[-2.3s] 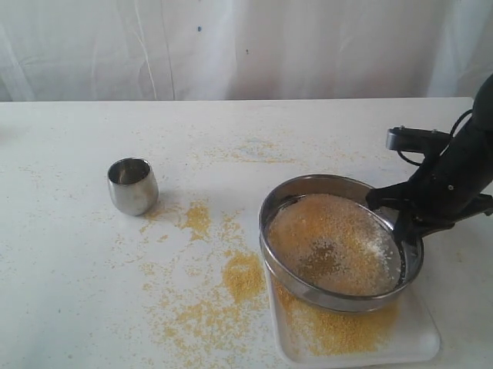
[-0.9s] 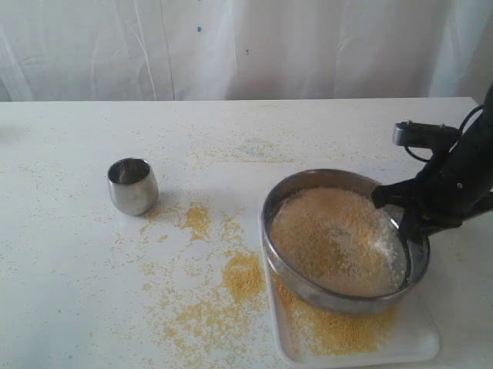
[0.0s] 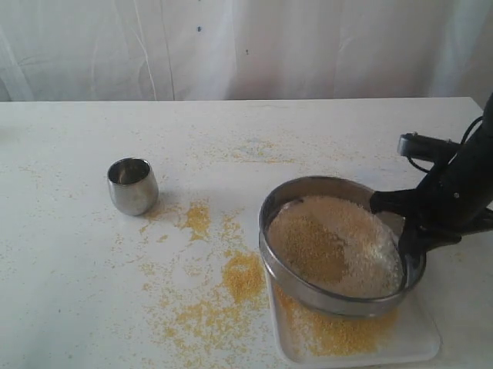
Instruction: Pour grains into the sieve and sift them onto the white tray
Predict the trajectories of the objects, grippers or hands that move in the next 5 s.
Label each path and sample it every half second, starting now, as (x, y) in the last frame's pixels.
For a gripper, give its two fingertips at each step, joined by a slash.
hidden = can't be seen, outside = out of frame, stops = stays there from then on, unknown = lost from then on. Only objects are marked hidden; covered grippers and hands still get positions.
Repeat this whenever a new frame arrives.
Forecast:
round metal sieve: (342, 246) (340, 212) (337, 238) (339, 231) (334, 227) (337, 241) (343, 251) (347, 232) (343, 229) (339, 225) (336, 222)
yellow and white grain mixture: (336, 246) (337, 214) (332, 239) (334, 232) (330, 228) (332, 239) (337, 251) (341, 232) (339, 229) (336, 226) (334, 223)
robot's right gripper: (400, 252)/(403, 252) (397, 227)/(400, 227) (398, 244)/(401, 244) (397, 245)/(400, 245) (393, 238)/(396, 239) (397, 246)/(400, 247) (402, 251)/(405, 251) (406, 250)/(409, 250) (405, 236)/(408, 236) (403, 269)/(406, 269) (395, 232)/(398, 232)

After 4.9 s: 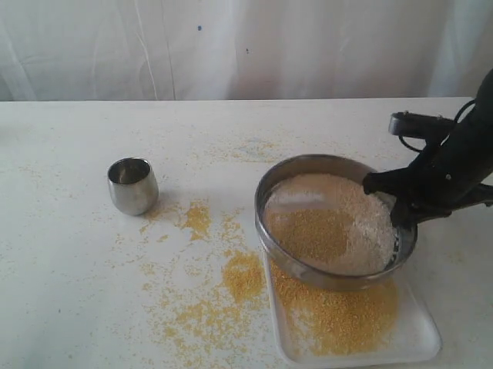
round metal sieve: (336, 222) (338, 221) (340, 221) (342, 233) (339, 237) (335, 240) (332, 240) (320, 278) (321, 248) (319, 251) (324, 246)
yellow and white grain mixture: (334, 224) (335, 222) (337, 220) (339, 232) (336, 236) (332, 239) (330, 239) (329, 275) (327, 251) (327, 253) (331, 248)
robot's right gripper: (393, 226)/(396, 226) (403, 254)/(406, 254) (400, 220)/(403, 221) (406, 253)/(409, 254) (397, 227)/(400, 228) (396, 262)/(400, 263) (392, 240)/(395, 240) (384, 290)/(387, 291) (378, 265)/(381, 266) (375, 269)/(379, 270) (378, 264)/(381, 265)

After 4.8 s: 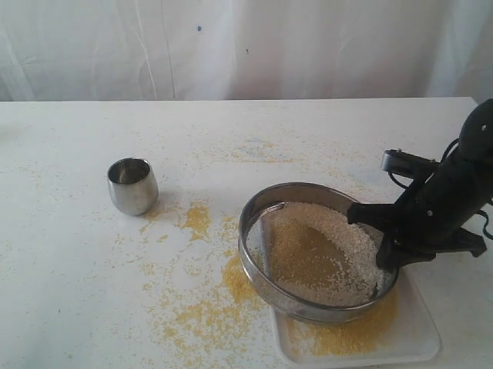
round metal sieve: (318, 252) (332, 240) (353, 283) (336, 239) (343, 199) (341, 208) (338, 220) (334, 230) (329, 240) (330, 251) (333, 249)
yellow and white grain mixture: (327, 254) (334, 242) (353, 281) (336, 241) (341, 198) (355, 220) (369, 246) (371, 260) (362, 266) (361, 279) (364, 279)
robot's right gripper: (377, 266)/(380, 267) (382, 245)/(385, 245) (411, 251)/(415, 251) (395, 240)/(399, 240) (405, 201)/(409, 201) (421, 152)/(425, 151) (404, 203)/(408, 203) (387, 237)/(390, 237) (385, 231)/(388, 231) (384, 247)/(386, 247) (374, 246)/(395, 244)

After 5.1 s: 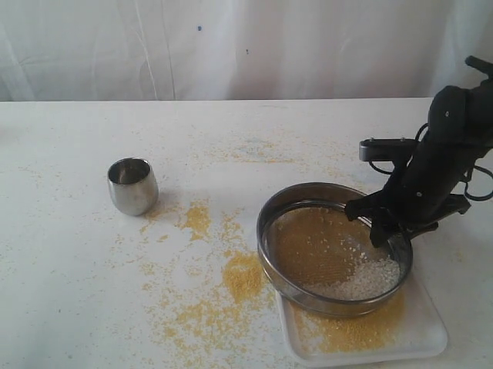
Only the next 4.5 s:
robot's right gripper: (374, 247)/(396, 246) (376, 210)/(399, 208) (403, 159)/(403, 159) (456, 139)/(456, 139) outside outside outside outside outside outside

